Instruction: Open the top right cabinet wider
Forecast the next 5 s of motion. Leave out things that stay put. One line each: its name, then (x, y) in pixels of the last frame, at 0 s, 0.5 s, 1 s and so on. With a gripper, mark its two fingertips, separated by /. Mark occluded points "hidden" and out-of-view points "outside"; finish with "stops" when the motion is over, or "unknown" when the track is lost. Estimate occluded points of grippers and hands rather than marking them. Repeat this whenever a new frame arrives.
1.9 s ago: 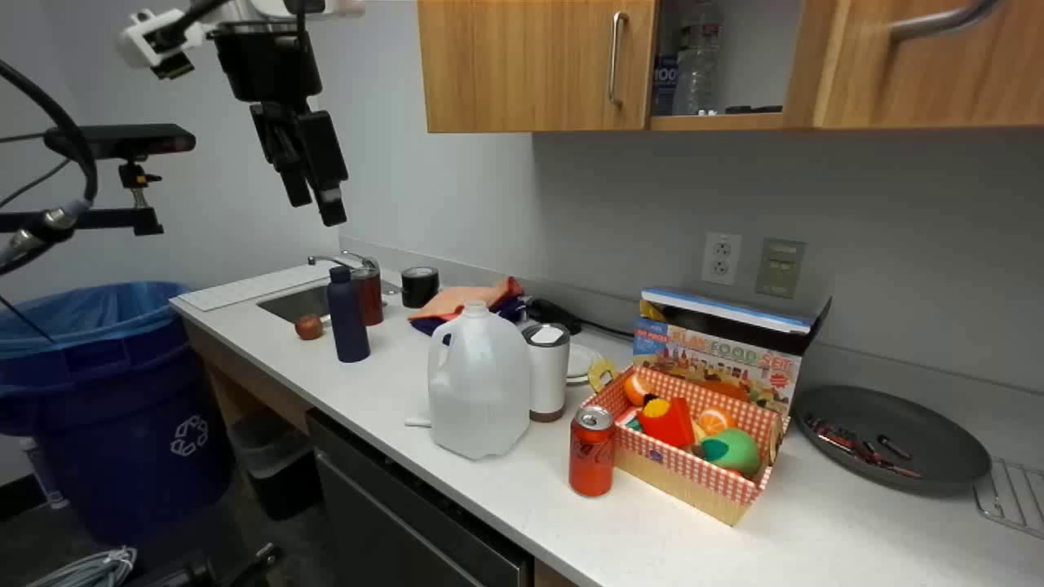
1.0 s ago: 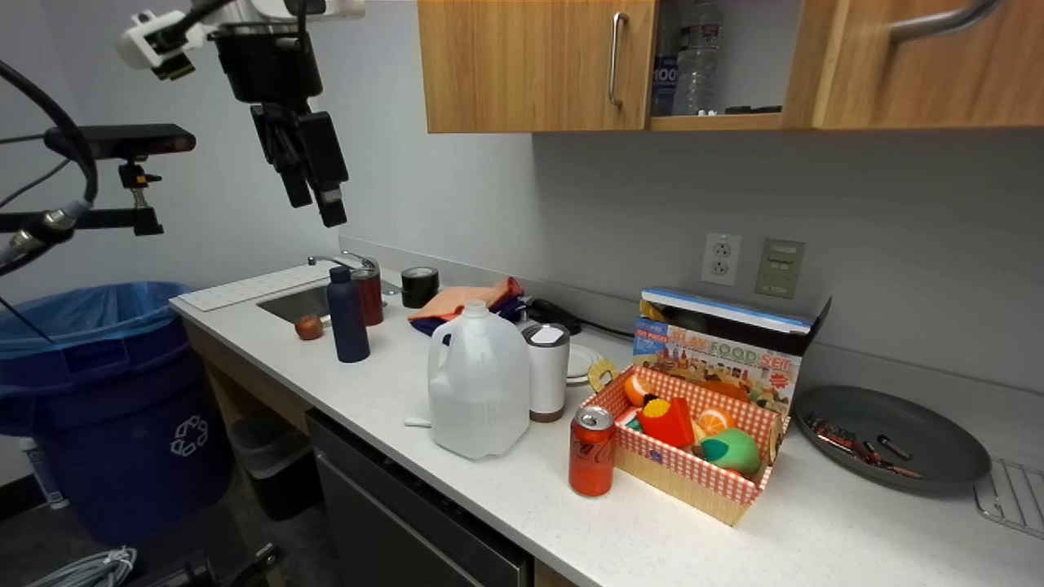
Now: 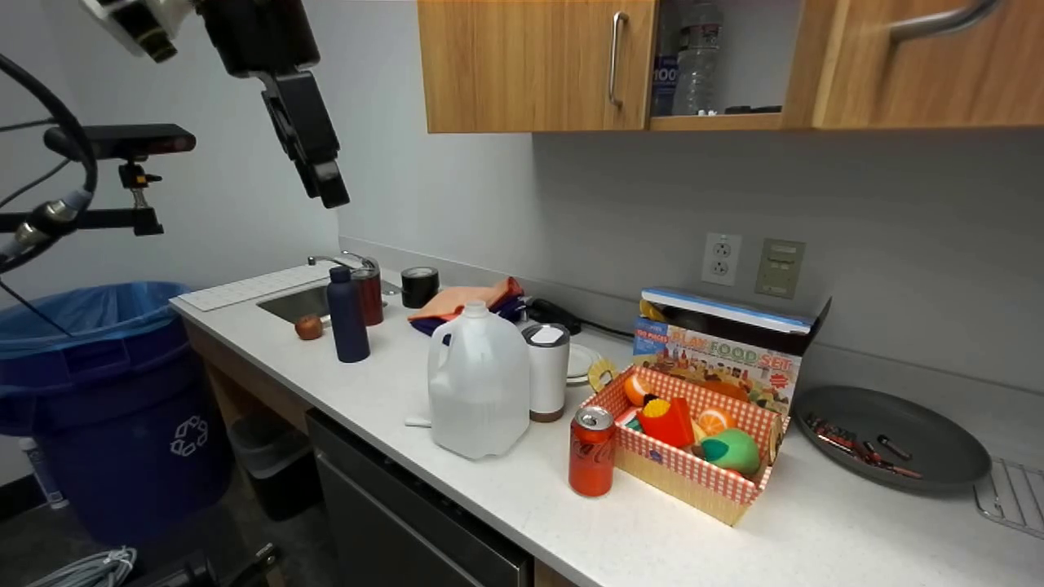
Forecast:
wooden cabinet door with metal handle: (918, 64) (918, 64) (918, 64) (918, 64) (918, 64) (918, 64) (918, 64) (918, 64) (956, 64) hidden hidden
black robot gripper: (316, 192)/(338, 204) (325, 165)/(342, 172) (334, 137)/(346, 140) (413, 92)/(421, 92) (543, 18)/(551, 15) outside outside outside outside outside outside

